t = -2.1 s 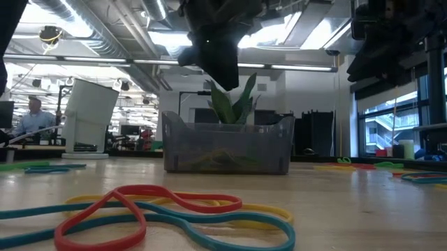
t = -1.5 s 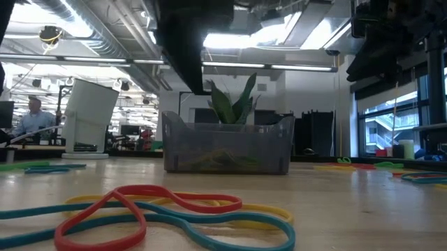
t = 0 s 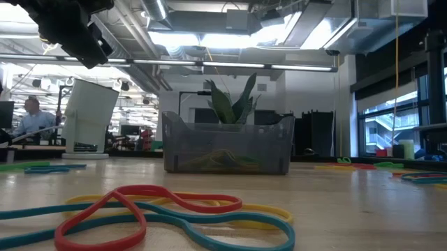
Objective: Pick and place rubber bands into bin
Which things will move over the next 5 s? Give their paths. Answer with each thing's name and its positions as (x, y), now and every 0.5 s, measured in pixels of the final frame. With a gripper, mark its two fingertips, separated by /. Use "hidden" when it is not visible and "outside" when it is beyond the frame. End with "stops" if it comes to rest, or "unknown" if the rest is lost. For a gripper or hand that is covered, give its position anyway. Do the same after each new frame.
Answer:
black block: hidden hidden hidden hidden (312, 38) (230, 71) (223, 120) (221, 133) (218, 145) (217, 151) (217, 151)
robot's left gripper: (105, 60)/(105, 60) (99, 56)/(99, 56) (99, 57)/(99, 57) (97, 56)/(97, 56) (99, 56)/(99, 56) (112, 51)/(112, 51) (114, 48)/(114, 48) (109, 47)/(109, 47) (111, 48)/(111, 48) stops
robot's right gripper: outside outside outside outside (282, 47)/(282, 48) (228, 79)/(228, 79) (223, 133)/(223, 133) (222, 142)/(222, 143) (224, 140)/(228, 142) (231, 93)/(234, 96) (302, 70)/(305, 75)

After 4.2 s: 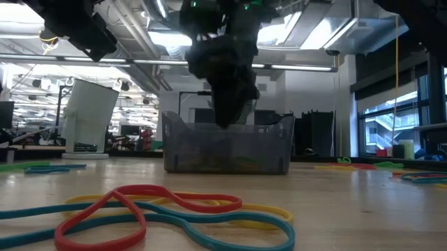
green rubber band: (344, 161) (344, 161) (344, 161) (344, 161) (344, 161) (344, 161) (345, 161) (346, 162) (343, 134) (324, 86) (263, 57)
robot's left gripper: (114, 49)/(114, 49) (114, 49)/(114, 49) (115, 49)/(115, 48) (119, 50)/(119, 50) (119, 50)/(119, 50) (121, 51)/(121, 51) stops
robot's right gripper: (219, 124)/(223, 127) (254, 79)/(257, 82) (331, 87)/(336, 91) (337, 120)/(343, 121) (320, 106)/(325, 106) (337, 138)/(348, 136) (346, 163)/(359, 159) (345, 165)/(347, 164) (349, 145)/(350, 145) (325, 91)/(325, 91) (258, 50)/(258, 51)

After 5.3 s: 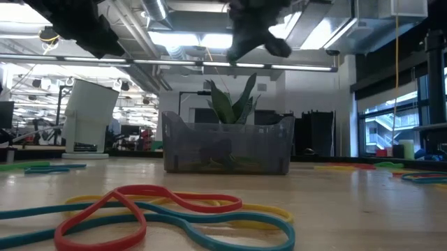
green rubber band: (232, 62) (234, 114) (237, 155) (239, 156) stops
robot's left gripper: (122, 52)/(122, 52) (117, 56)/(117, 56) (113, 58)/(113, 58) (113, 58)/(113, 58) (111, 57)/(111, 57) (111, 57)/(111, 57) (128, 35)/(128, 35) (156, 49)/(156, 48) (136, 130)/(133, 128) (159, 165)/(156, 161) (145, 202)/(141, 202)
robot's right gripper: (228, 61)/(228, 61) (223, 125)/(224, 125) (228, 158)/(230, 158) (222, 136)/(234, 139) (234, 91)/(246, 95) (308, 65)/(309, 65) (396, 95)/(396, 95) (396, 115)/(395, 116) (399, 118)/(398, 119) (403, 122)/(402, 122) (403, 122)/(402, 122)

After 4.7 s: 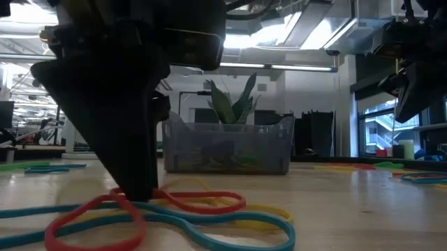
red rubber band: (140, 217) (137, 216) (142, 122) (163, 115) (188, 136) (213, 156) (213, 162) stops
robot's left gripper: (151, 197)/(146, 197) (143, 200)/(143, 201) (161, 101)/(161, 100) (208, 18)/(208, 18) (226, 85)/(226, 85) (217, 154)/(217, 154) (223, 139)/(222, 137) (212, 71)/(211, 69) (164, 80)/(164, 80) (142, 92)/(142, 92) (142, 92)/(142, 92)
robot's right gripper: (403, 122)/(402, 122) (403, 122)/(402, 122) (402, 121)/(401, 122) (401, 121)/(400, 121) (387, 118)/(386, 118) (379, 116)/(379, 116) (379, 116)/(379, 116) (376, 114)/(376, 115) (340, 94)/(340, 94) (312, 98)/(313, 98) (323, 140)/(324, 139)

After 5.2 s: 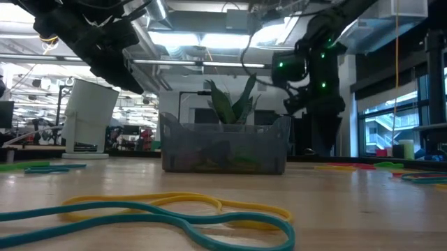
yellow rubber band: (335, 168) (336, 168) (335, 163) (334, 118) (301, 67) (253, 68) (224, 108) (223, 142) (226, 160) stops
robot's left gripper: (142, 92)/(142, 92) (142, 92)/(142, 92) (142, 92)/(142, 92) (142, 92)/(142, 92) (142, 93)/(142, 93) (143, 94)/(143, 94) (142, 92)/(142, 92) (142, 92)/(142, 92) (141, 91)/(141, 91) (144, 54)/(144, 53) (107, 36)/(107, 36)
robot's right gripper: (327, 152)/(327, 151) (349, 179)/(350, 176) (345, 172)/(345, 172) (340, 107)/(340, 107) (313, 60)/(313, 60) (235, 45)/(235, 45) (224, 101)/(224, 101) (224, 126)/(225, 127) (233, 97)/(234, 100) (305, 67)/(305, 68) (358, 92)/(357, 93)

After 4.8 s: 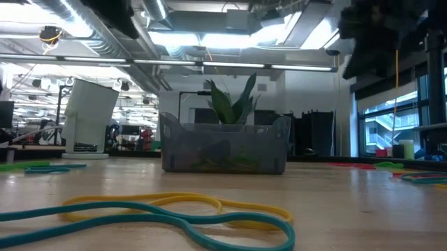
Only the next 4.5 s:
black block: hidden hidden hidden hidden hidden hidden (167, 62) (204, 107) (204, 135) (208, 149)
robot's left gripper: (137, 38)/(137, 38) (10, 36)/(10, 36) outside outside outside (26, 42)/(26, 42) (196, 59)/(196, 59) (209, 114)/(209, 114) (206, 134)/(206, 134) (206, 131)/(206, 130)
robot's right gripper: (344, 77)/(344, 78) (369, 109)/(369, 109) (370, 109)/(370, 109) (371, 109)/(371, 109) (372, 108)/(372, 109) (369, 106)/(369, 106) (358, 100)/(358, 100) (351, 100)/(351, 101) stops

